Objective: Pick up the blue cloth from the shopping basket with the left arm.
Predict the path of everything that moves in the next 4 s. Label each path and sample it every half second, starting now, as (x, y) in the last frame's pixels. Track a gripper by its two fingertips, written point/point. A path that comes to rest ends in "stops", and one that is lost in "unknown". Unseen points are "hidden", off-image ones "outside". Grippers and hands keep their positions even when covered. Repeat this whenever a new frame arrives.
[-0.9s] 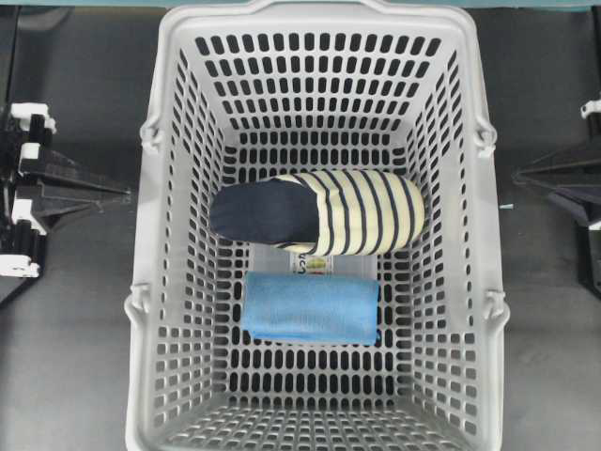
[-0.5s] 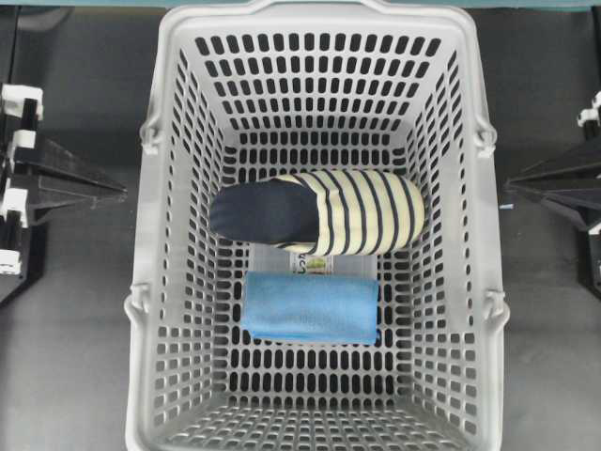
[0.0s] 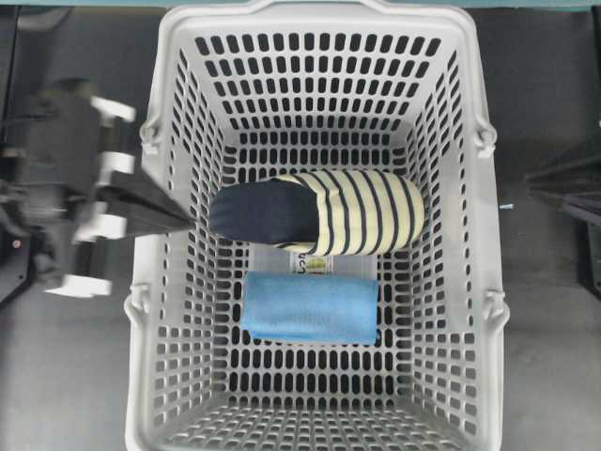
blue cloth: (310, 308) (310, 308) (310, 308) (310, 308) (309, 309) (325, 302) (331, 291) (318, 281) (301, 279)
robot's left gripper: (210, 216)/(209, 224) (290, 227)/(286, 267) (344, 273)/(339, 346) (339, 279)/(334, 347) (334, 296)/(333, 324) (353, 301)/(352, 313) (345, 259)/(343, 276) (341, 257)/(339, 274) (281, 247)/(279, 263)
robot's right gripper: (563, 192)/(559, 161) (573, 217)/(562, 133) (575, 216)/(564, 132) (580, 216)/(568, 132) (584, 214)/(571, 129) (590, 211)/(577, 127) (599, 210)/(585, 125) stops

